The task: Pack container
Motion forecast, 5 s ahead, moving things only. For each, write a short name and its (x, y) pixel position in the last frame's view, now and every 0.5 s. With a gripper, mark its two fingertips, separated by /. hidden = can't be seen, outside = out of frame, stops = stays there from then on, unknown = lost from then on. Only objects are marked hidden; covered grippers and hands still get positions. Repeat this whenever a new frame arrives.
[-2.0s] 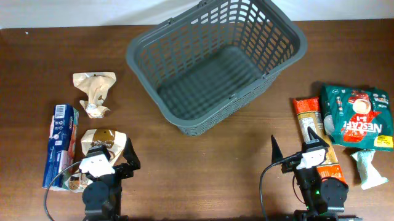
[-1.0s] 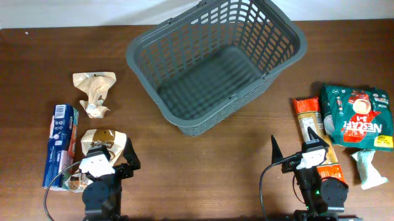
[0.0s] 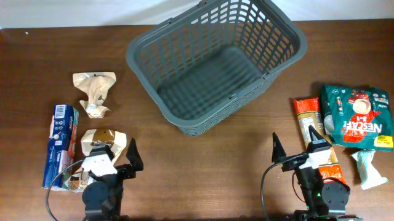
robot's left gripper: (102, 146)/(132, 140) (90, 114)/(127, 113) (105, 82)/(141, 86) (144, 87)/(163, 99) (224, 118)/(224, 118) (226, 146)/(226, 146) (225, 149)/(225, 149) (214, 123)/(214, 123) (210, 123)/(210, 123) (207, 131)/(207, 131) (205, 133)/(205, 133)
robot's right gripper: (276, 134)/(308, 127) (287, 143)/(324, 126) (289, 164)/(323, 150) (296, 155)/(316, 144) (309, 77)/(309, 77) (327, 66)/(327, 66) (327, 70)/(327, 70) (327, 72)/(327, 72) (292, 63)/(292, 63) (288, 47)/(288, 47) (282, 48)/(282, 48)

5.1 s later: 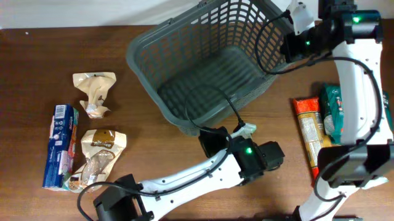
grey plastic basket: (217, 64) (218, 60) (226, 54) (229, 52) stops
robot's left gripper: (203, 132)/(203, 132) (189, 122)/(189, 122) (179, 112)/(179, 112) (184, 106)/(184, 106) (177, 101)/(177, 101) (190, 114)/(190, 114) (180, 94)/(180, 94) (148, 52)/(148, 52) (158, 60)/(158, 60) (177, 76)/(177, 76) (170, 103)/(170, 103)
robot's right gripper: (281, 51)/(281, 51) (280, 61)/(280, 61) (281, 70)/(281, 70) (275, 73)/(275, 73) (275, 76)/(275, 76) (277, 64)/(277, 64) (293, 45)/(293, 45) (294, 61)/(294, 61) (310, 138)/(310, 138) (289, 148)/(289, 148) (276, 120)/(276, 120)

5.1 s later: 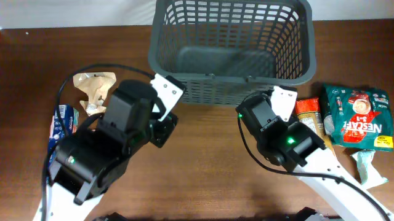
robot's left gripper: (167, 106)/(167, 106) (160, 111)/(160, 111) (158, 111)/(158, 111) (158, 111)/(158, 111) (154, 107)/(154, 107) (88, 90)/(120, 91) (29, 90)/(60, 77) (37, 88)/(70, 76) (41, 88)/(75, 76) (41, 89)/(76, 76) (47, 92)/(81, 80)
robot's right gripper: (275, 115)/(275, 115) (276, 102)/(276, 102) (294, 94)/(294, 94) (289, 81)/(289, 81) (280, 100)/(303, 106) (352, 116)/outside outside outside outside (378, 101)/outside (365, 97)/(388, 108)

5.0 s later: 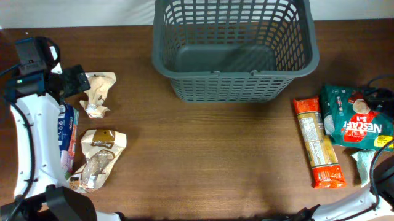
green Nescafe bag: (357, 117) (357, 117) (353, 114) (349, 112) (353, 90) (349, 57) (287, 43) (252, 45) (249, 62) stops
robot's right gripper: (365, 97)/(388, 108) (355, 103)/(374, 115) (356, 104)/(367, 112) (360, 107)/(360, 107) (357, 99)/(357, 99) (375, 14)/(375, 14) outside (236, 33)/(236, 33) (227, 43)/(251, 26) (375, 12)/outside (379, 73)/outside

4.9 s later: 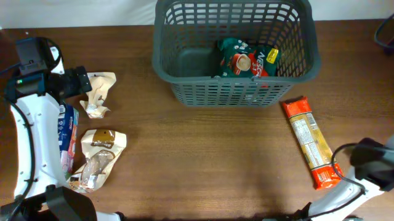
robot's left gripper: (49, 91)/(84, 81) (49, 91)/(85, 84) (58, 97)/(91, 91) stops
robot's right gripper: (388, 54)/outside (337, 109)/(358, 123) (314, 130)/(332, 141) (314, 129)/(332, 132) (293, 132)/(305, 122) (297, 131)/(310, 120) (305, 131)/(321, 120) (304, 129)/(321, 119) (299, 131)/(316, 121) (292, 128)/(307, 119) (289, 128)/(304, 118)

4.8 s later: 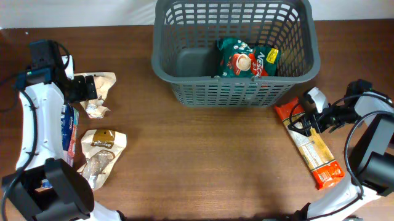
orange spaghetti packet: (310, 143) (310, 143) (309, 143) (309, 143) (309, 143) (309, 143) (311, 139) (309, 139) (317, 129) (342, 98) (309, 48)
robot's right gripper: (289, 128)/(304, 118) (289, 128)/(304, 118) (290, 129)/(304, 119) (288, 131)/(303, 119) (287, 131)/(302, 119) (287, 132)/(302, 119) (290, 126)/(298, 121) (294, 121)/(296, 120) (305, 109)/(308, 109) (354, 62)/(356, 63) outside

